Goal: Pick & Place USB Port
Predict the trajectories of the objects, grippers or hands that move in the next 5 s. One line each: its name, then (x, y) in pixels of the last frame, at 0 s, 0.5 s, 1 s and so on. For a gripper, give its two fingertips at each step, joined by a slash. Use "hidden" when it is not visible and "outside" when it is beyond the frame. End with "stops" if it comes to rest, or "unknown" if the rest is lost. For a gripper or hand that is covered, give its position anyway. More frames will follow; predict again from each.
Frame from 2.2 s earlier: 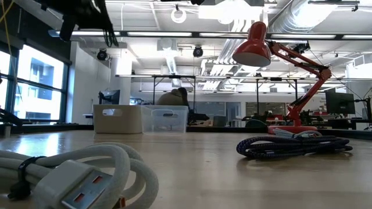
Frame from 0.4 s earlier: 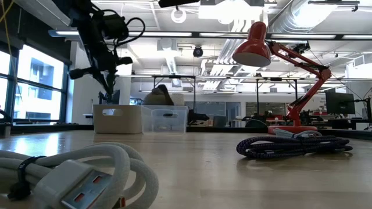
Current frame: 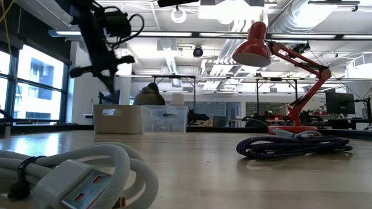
black coiled cable: (110, 85) (118, 86) (119, 99) (120, 104) hidden hidden hidden hidden hidden hidden hidden
robot's left gripper: (113, 91)/(112, 91) (120, 89)/(119, 89) (121, 103)/(120, 103) (123, 102)/(122, 102) (128, 100)/(122, 102) (130, 85)/(124, 88) (127, 50)/(123, 55) (122, 19)/(118, 18) (127, 11)/(120, 9) (123, 10)/(114, 7) (120, 13)/(112, 10)
robot's right gripper: (159, 4)/(162, 3) (160, 8)/(164, 7) (157, 12)/(161, 13) (158, 15)/(161, 15) (159, 16)/(162, 17) (161, 20)/(164, 19) (169, 25)/(171, 24) outside (263, 37)/(266, 37) (280, 53)/(283, 53) (294, 96)/(296, 95)

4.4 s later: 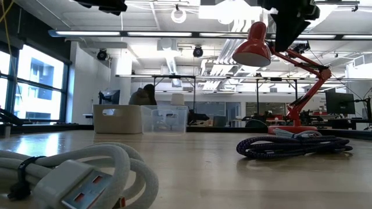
white coiled cable: (297, 135) (297, 135) (297, 135) (297, 135) (297, 135) (296, 134) (293, 134) (260, 103) (206, 53) (176, 63) (161, 82)
robot's left gripper: (124, 8)/(116, 5) (120, 13)/(112, 10) (120, 14)/(112, 11) (121, 14)/(112, 11) (120, 14)/(112, 11) (120, 14)/(111, 11) (116, 22)/(108, 19) (132, 9)/(125, 6) outside outside outside
robot's right gripper: (279, 52)/(283, 51) (294, 85)/(297, 84) (290, 115)/(293, 113) (287, 117)/(293, 115) (292, 132)/(298, 130) (291, 140)/(297, 138) (291, 143)/(294, 142) (259, 129)/(260, 130) (200, 56)/(201, 57) (167, 63)/(168, 64) (162, 86)/(163, 86)

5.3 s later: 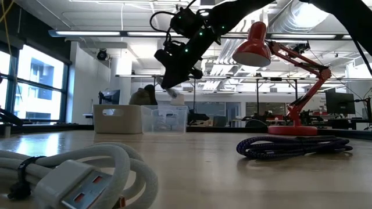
white coiled cable: (166, 87) (162, 124) (163, 127) stops
navy braided cable: (294, 147) (294, 147) (294, 147) (294, 147) (294, 147) (294, 147) (294, 147) (281, 140) (264, 132) (246, 117) (218, 72)
robot's left gripper: outside outside (86, 1)/outside (86, 13)/(75, 9) (92, 11)/(81, 7) (97, 16)/(87, 12) (98, 17)/(88, 13) (98, 17)/(88, 13) (98, 17)/(88, 13) (104, 36)/(95, 34) (124, 9)/(116, 7)
robot's right gripper: (163, 86)/(166, 87) (158, 85)/(164, 87) (146, 62)/(147, 71) (144, 65)/(143, 72) (248, 90)/(237, 91) (277, 72)/(259, 75) (283, 71)/(264, 76) (311, 143)/(286, 138) (288, 162)/(277, 157) (232, 119)/(231, 118) (199, 60)/(199, 60)

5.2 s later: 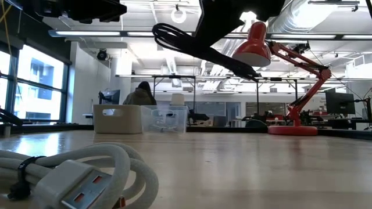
navy braided cable: (205, 51) (190, 40) (171, 27) (158, 23) (155, 25) (153, 28) (152, 33) (143, 39) (128, 47) (124, 70) (120, 92)
robot's left gripper: (124, 8)/(116, 7) (135, 19)/(122, 17) (142, 26)/(124, 19) (145, 13)/(123, 6) (143, 5)/outside (139, 4)/(132, 3) (139, 7)/(137, 7) (139, 18)/(137, 18) (128, 34)/(128, 35) (125, 63)/(125, 64) (127, 92)/(126, 93)
robot's right gripper: (194, 52)/(194, 52) (187, 43)/(187, 43) (153, 16)/(154, 16) (147, 18)/(147, 17) (146, 23)/(146, 22) (145, 25)/(145, 25) (143, 31)/(146, 28) (155, 40)/(162, 32) (177, 55)/(184, 46) (178, 55)/(185, 47) (178, 58)/(184, 51)

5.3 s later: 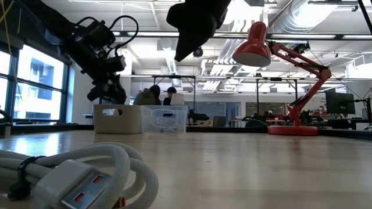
robot's left gripper: (126, 97)/(125, 99) (128, 94)/(126, 100) (123, 90)/(121, 97) (125, 76)/(123, 79) (103, 54)/(88, 47) (87, 31)/(70, 22) (64, 27)/(42, 16) (57, 11)/outside (59, 13)/(38, 2) (61, 15)/(40, 5) (61, 16)/(41, 6)
robot's right gripper: (179, 59)/(186, 52) (179, 59)/(186, 52) (181, 60)/(187, 53) (186, 64)/(191, 56) (218, 77)/(212, 76) (163, 3)/(163, 32) outside/(147, 5) outside/(106, 34) (74, 80)/(114, 104) (34, 94)/(93, 124) (22, 104)/(95, 137)

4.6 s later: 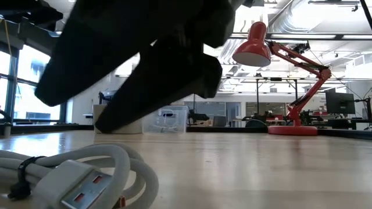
white USB cable with black tie: (70, 177) (71, 177) (65, 175) (75, 134) (116, 63) (143, 34) (162, 62) (168, 82) (169, 104) (169, 125) (169, 126)
robot's left gripper: (61, 15)/(41, 5) (61, 16)/(41, 6) (62, 17)/(42, 8) (67, 26)/(52, 19) (69, 9)/(53, 1) (80, 18)/(66, 12) (85, 19)/(70, 13) (85, 20)/(71, 16) (85, 24)/(71, 20) (85, 28)/(70, 23) (78, 7)/outside
robot's right gripper: (27, 92)/(90, 123) (21, 127)/(97, 151) (54, 187)/(85, 186) (98, 143)/(100, 143) (140, 41)/(140, 41) (154, 34)/(154, 34) (167, 61)/(168, 61) (169, 84)/(169, 84) (170, 98)/(171, 98) (169, 98)/(174, 96) (165, 74)/(170, 75)

